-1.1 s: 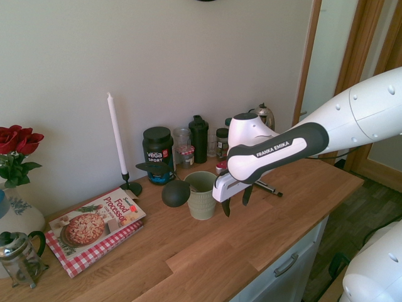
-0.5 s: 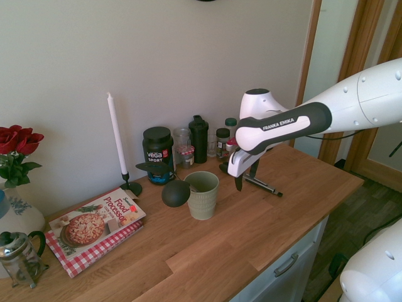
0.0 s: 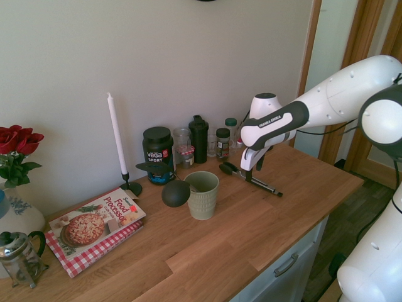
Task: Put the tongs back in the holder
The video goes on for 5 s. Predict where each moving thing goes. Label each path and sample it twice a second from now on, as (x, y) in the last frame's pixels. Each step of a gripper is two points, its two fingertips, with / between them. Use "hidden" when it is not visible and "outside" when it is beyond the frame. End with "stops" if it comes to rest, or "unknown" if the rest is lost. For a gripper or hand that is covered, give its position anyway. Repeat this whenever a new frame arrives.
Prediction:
black-tipped metal tongs: (248, 179) (248, 179) (248, 179) (248, 179) (248, 178) (248, 175) (243, 162) (232, 134) (221, 123) (208, 118) (202, 134)
robot gripper: (249, 182)/(258, 171) (243, 181)/(253, 170) (242, 181)/(250, 171) (240, 180)/(247, 172) (241, 179)/(245, 175) (242, 176)/(244, 173) (239, 162)/(242, 160) (235, 135)/(237, 132) (224, 124)/(226, 121) (211, 119)/(214, 117) (204, 134)/(207, 132)

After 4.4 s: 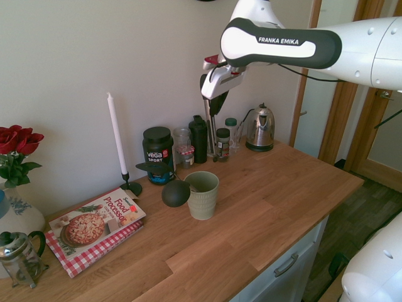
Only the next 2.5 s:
black-tipped metal tongs: (209, 115) (203, 131) (198, 147) (192, 162) (191, 166) (185, 166)
robot gripper: (212, 116)/(215, 114) (205, 131)/(208, 129) (198, 146)/(201, 143) (191, 160)/(194, 158) (192, 166)/(196, 162) (192, 165)/(203, 159)

